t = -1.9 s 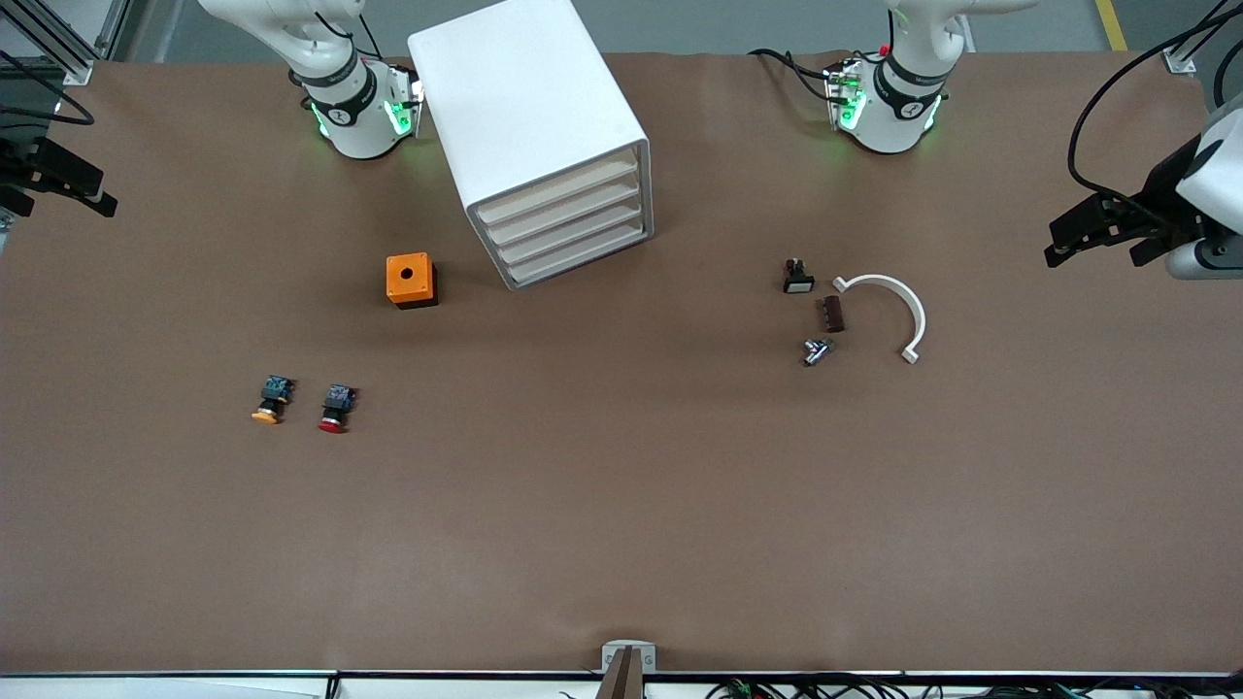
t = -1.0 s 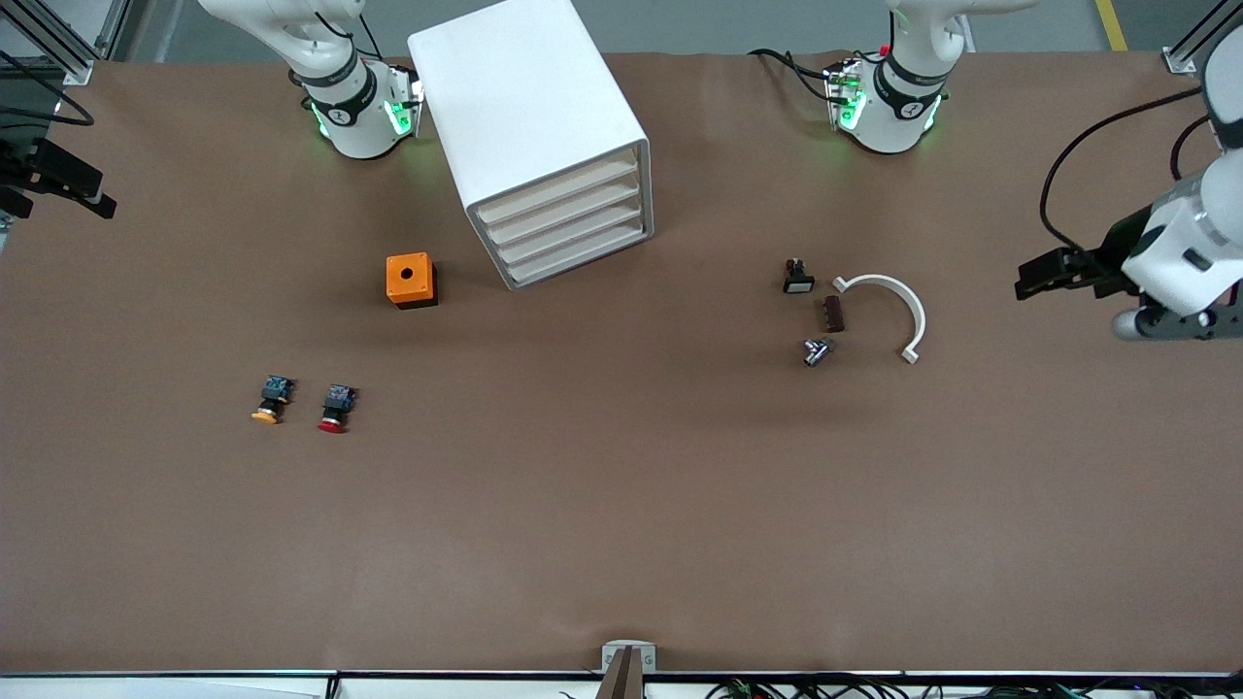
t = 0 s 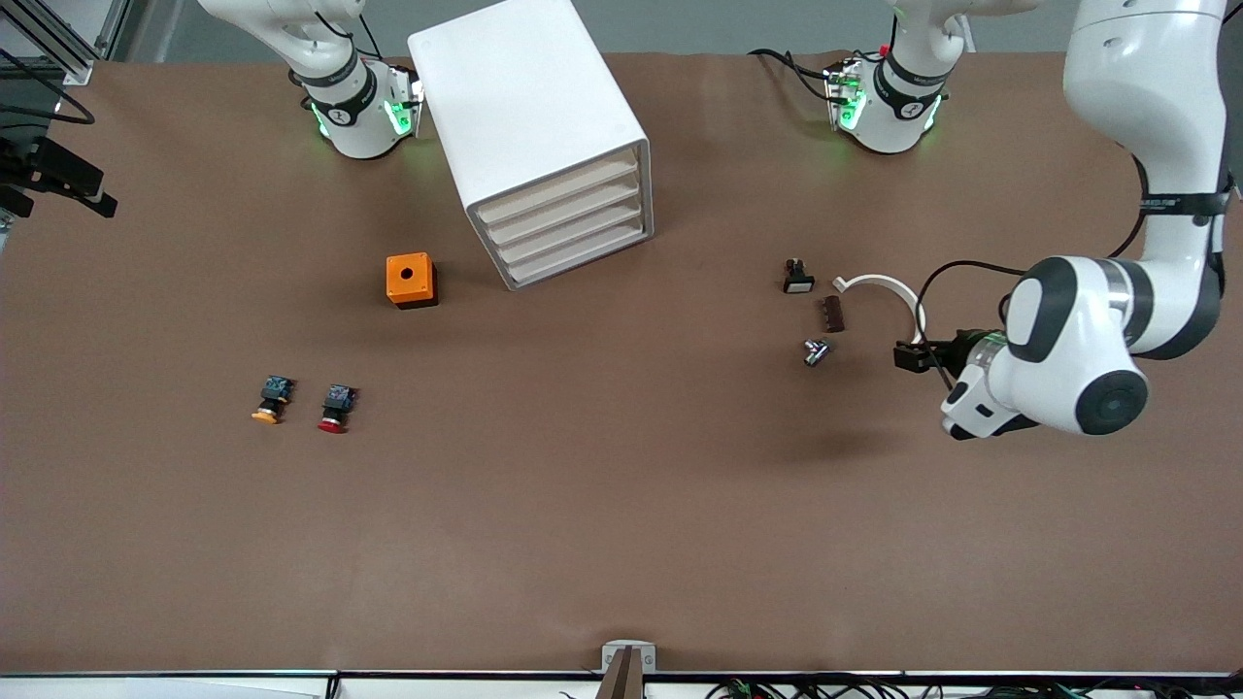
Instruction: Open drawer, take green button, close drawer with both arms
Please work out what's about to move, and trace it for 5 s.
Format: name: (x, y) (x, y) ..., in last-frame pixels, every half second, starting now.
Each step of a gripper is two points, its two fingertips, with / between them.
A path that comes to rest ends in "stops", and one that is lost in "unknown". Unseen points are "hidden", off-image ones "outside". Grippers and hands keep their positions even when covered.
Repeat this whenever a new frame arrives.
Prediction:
white drawer: (552, 190) (552, 190) (552, 190) (552, 190) (552, 190) (552, 190) (552, 190) (552, 190) (552, 190) (564, 217) (576, 242)
robot's left gripper: (901, 343)/(956, 332) (800, 334)/(850, 307) (690, 323)/(723, 276) (645, 310)/(655, 261) (620, 272)/(622, 237) (622, 245)/(623, 223) (617, 225)/(617, 203) (612, 206)/(612, 193) (612, 201)/(612, 194) (625, 230)/(625, 225) (644, 267)/(644, 261)

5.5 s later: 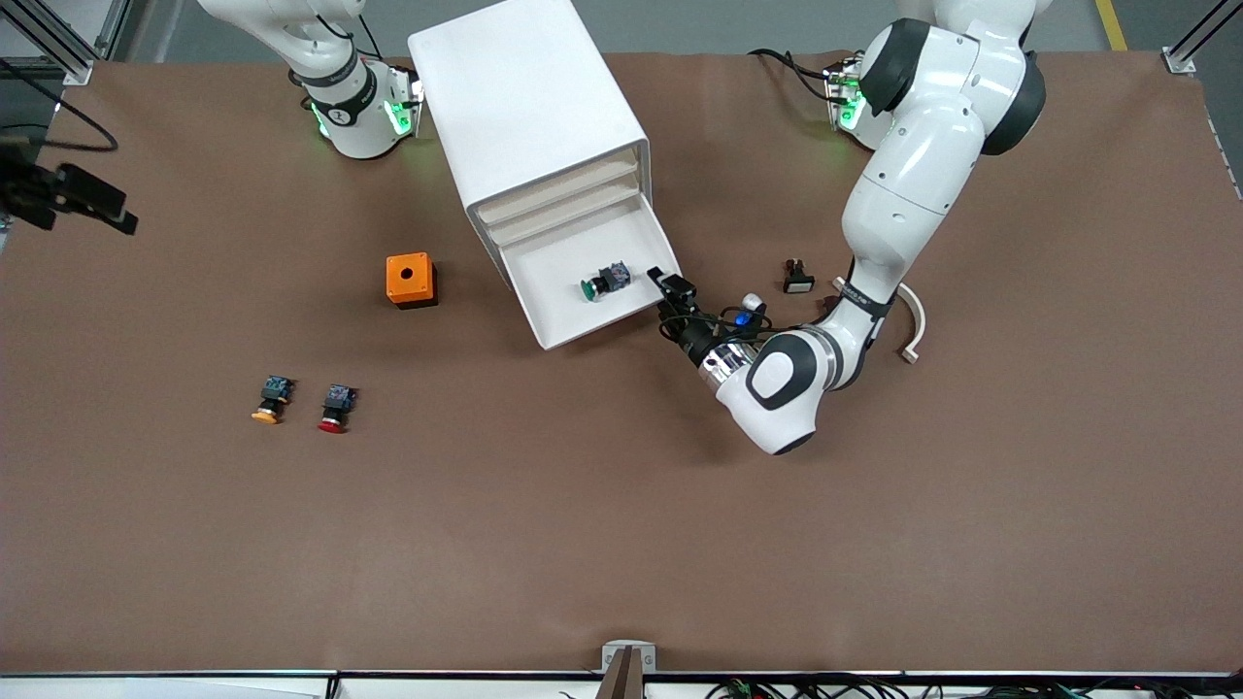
green push button: (606, 282) (606, 284) (606, 285) (606, 285) (606, 285) (606, 285) (606, 285) (606, 285) (606, 285) (589, 293) (539, 318)
robot's left gripper: (649, 281)/(649, 267) (656, 327)/(656, 293) (661, 374)/(681, 323) (678, 410)/(712, 364) (661, 423)/(704, 387) (660, 428)/(703, 392) (666, 430)/(708, 394) (666, 427)/(708, 391) (664, 425)/(706, 390) (666, 423)/(707, 387) (665, 406)/(705, 373)
robot's right gripper: (57, 225)/(133, 229) (119, 302)/(186, 307) (268, 288)/(328, 312) (479, 232)/(526, 269) (551, 240)/(589, 280) (575, 257)/(608, 296) (587, 262)/(617, 300) (596, 259)/(626, 297) (607, 271)/(624, 293) (601, 278)/(615, 295) (515, 326)/(534, 342)

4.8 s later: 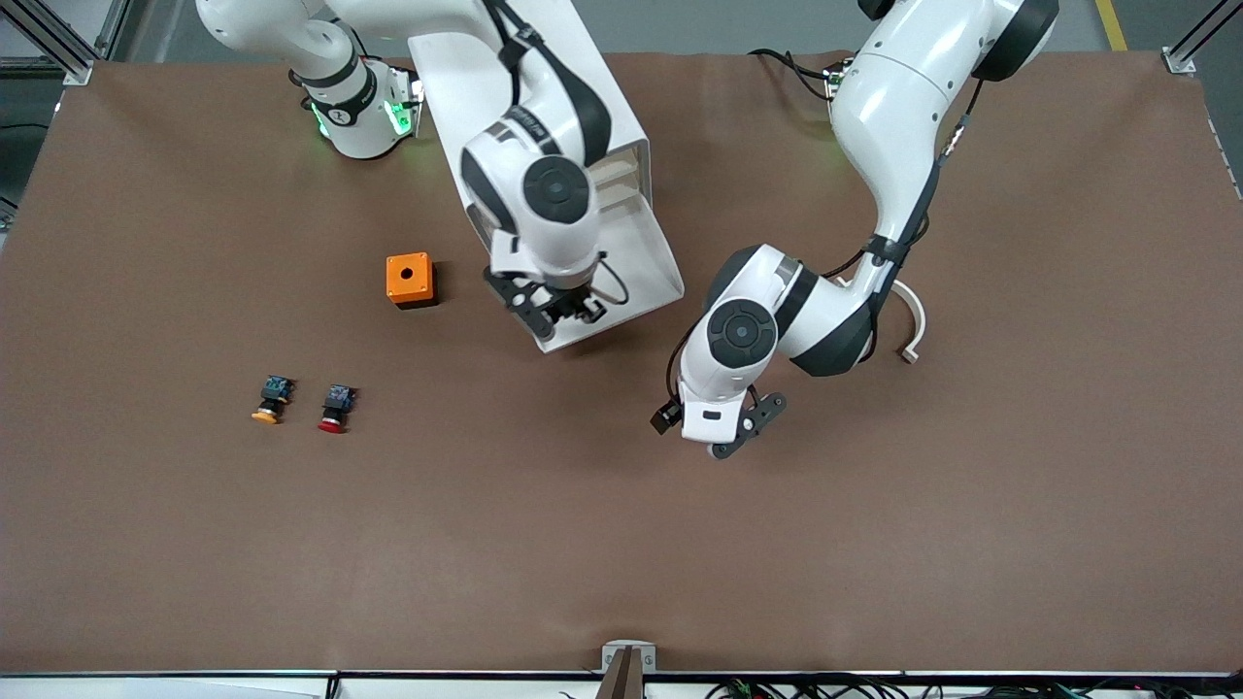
white drawer: (588, 270) (586, 266) (584, 262) (580, 253) (567, 223) (557, 203) (552, 192) stops
green push button: (561, 305) (504, 340) (447, 375) (399, 404) stops
robot's left gripper: (668, 418)/(709, 383) (645, 377)/(687, 348) (613, 348)/(657, 323) (589, 324)/(635, 302) (564, 293)/(611, 275) (553, 275)/(600, 259) (546, 259)/(593, 245) (544, 255)/(590, 240) (575, 315)/(621, 292) (639, 379)/(683, 348) (680, 411)/(722, 375)
robot's right gripper: (560, 296)/(577, 313) (461, 364)/(483, 374) (428, 387)/(450, 392) (410, 389)/(433, 392) (388, 386)/(410, 388) (383, 386)/(405, 389) (385, 391)/(406, 394) (389, 397)/(411, 399) (374, 404)/(421, 409) (358, 398)/(410, 403) (269, 377)/(327, 377)

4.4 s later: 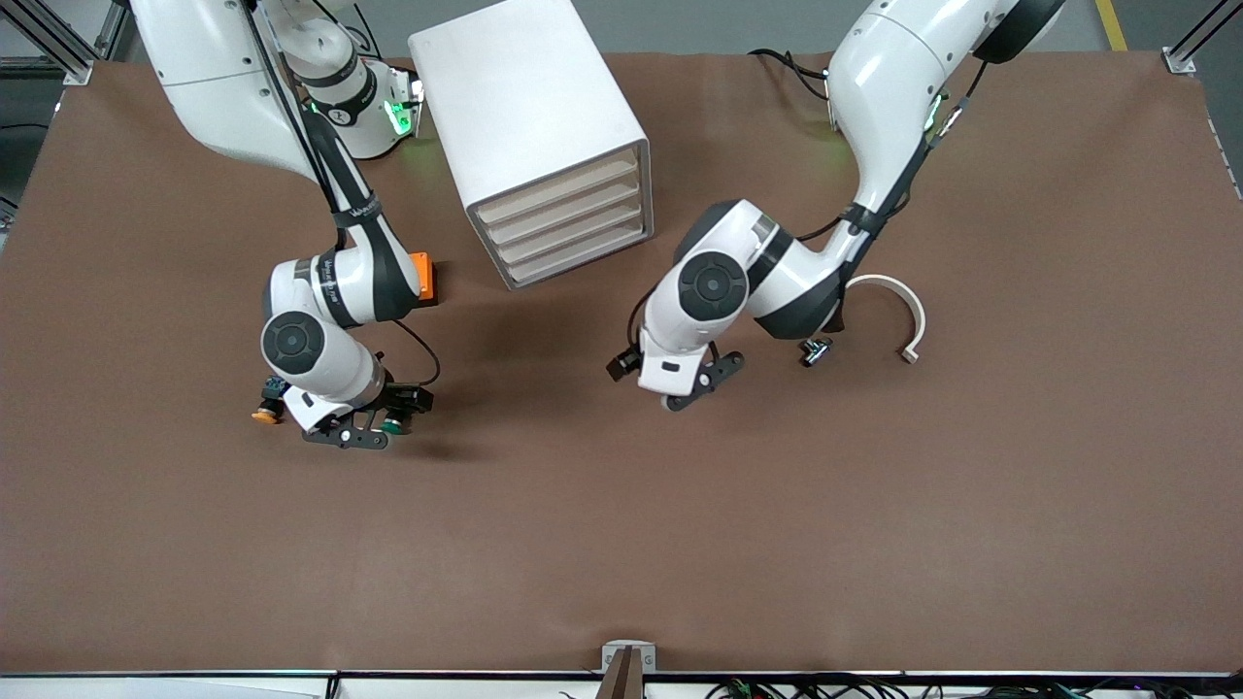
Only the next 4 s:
robot's left gripper: (623, 367)/(668, 337) (670, 403)/(711, 368) (740, 374)/(795, 347) (889, 286)/(957, 275) (953, 245)/(1022, 239) (967, 248)/(1036, 243) (979, 258)/(1047, 252) (1058, 254)/(1136, 246) (1063, 250)/(1143, 242)
robot's right gripper: (367, 402)/(418, 407) (291, 384)/(348, 385) (198, 346)/(257, 342) (101, 290)/(171, 288) (24, 279)/(107, 277) (22, 262)/(105, 260) (41, 249)/(122, 245) (64, 229)/(142, 229) (61, 221)/(139, 221)

